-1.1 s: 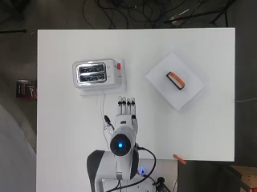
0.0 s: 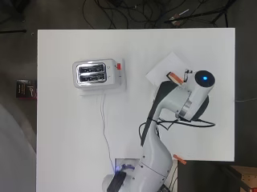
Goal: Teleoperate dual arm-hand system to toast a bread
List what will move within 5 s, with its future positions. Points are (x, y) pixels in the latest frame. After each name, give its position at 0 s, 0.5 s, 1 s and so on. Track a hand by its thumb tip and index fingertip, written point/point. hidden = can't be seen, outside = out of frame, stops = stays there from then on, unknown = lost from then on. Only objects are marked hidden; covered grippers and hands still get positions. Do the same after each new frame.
slice of bread: (176, 80) (174, 79) (172, 77) (157, 73) (102, 63) (89, 61) (94, 67) (94, 68) stops
five-fingered robot hand: (173, 90)/(185, 79) (172, 87)/(181, 77) (171, 84)/(178, 75) (158, 79)/(162, 71) (104, 69)/(106, 60) (93, 64)/(94, 56) (99, 70)/(100, 60) (109, 72)/(113, 55) (131, 74)/(136, 59) (130, 75)/(131, 63) (129, 77)/(126, 67)

